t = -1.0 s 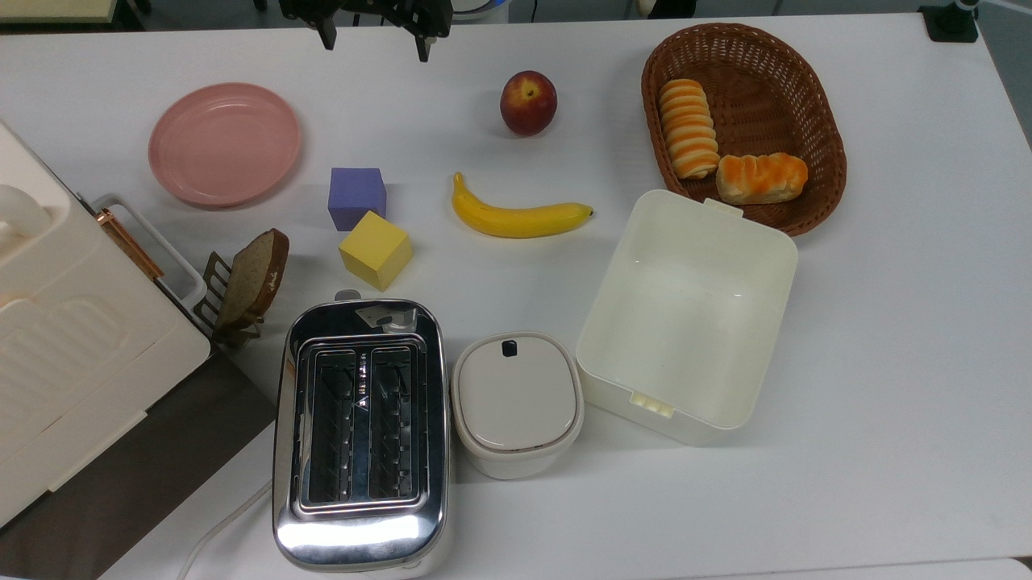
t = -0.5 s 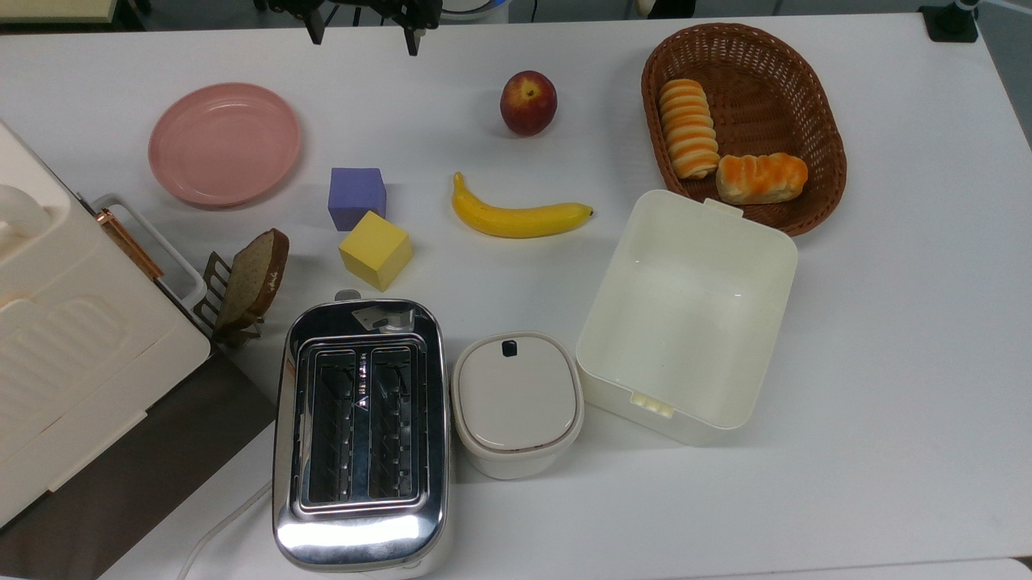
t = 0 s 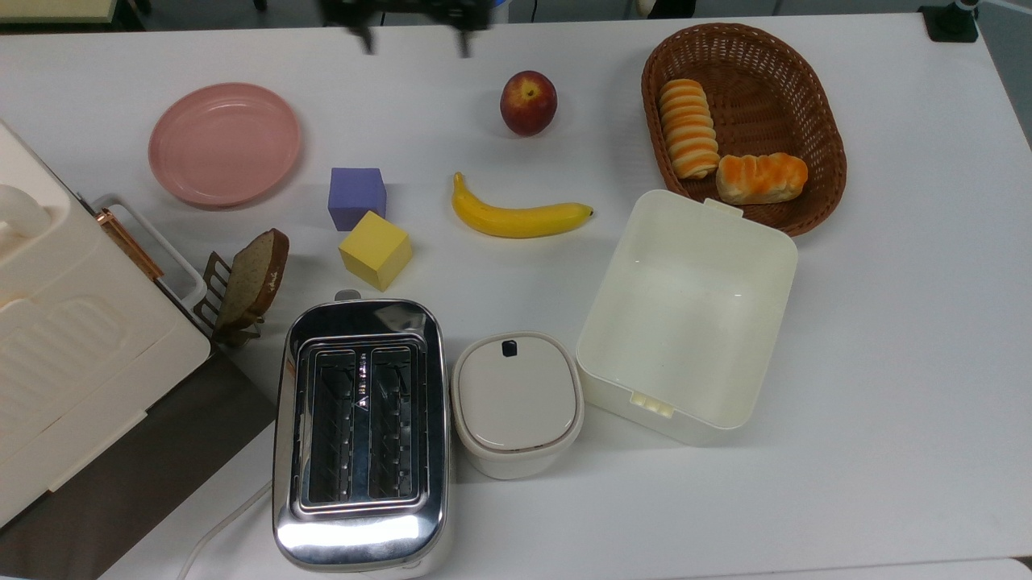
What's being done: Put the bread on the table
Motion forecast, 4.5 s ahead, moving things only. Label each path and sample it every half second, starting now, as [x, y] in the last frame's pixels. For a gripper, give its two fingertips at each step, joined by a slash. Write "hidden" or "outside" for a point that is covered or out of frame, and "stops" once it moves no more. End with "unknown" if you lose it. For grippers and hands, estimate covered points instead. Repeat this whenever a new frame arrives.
long ridged bread roll: [689, 129] [689, 129] [689, 129] [689, 129] [693, 125] [708, 87] [573, 105] [476, 156] [402, 167] [422, 169]
gripper: [380, 48]/[466, 52] [594, 26]/[678, 23] [699, 70]/[769, 70] [683, 128]/[741, 132] [679, 134]/[715, 137] [702, 96]/[718, 97] [578, 85]/[589, 85] [463, 120]/[516, 124] [364, 93]/[442, 102] [323, 36]/[408, 48]

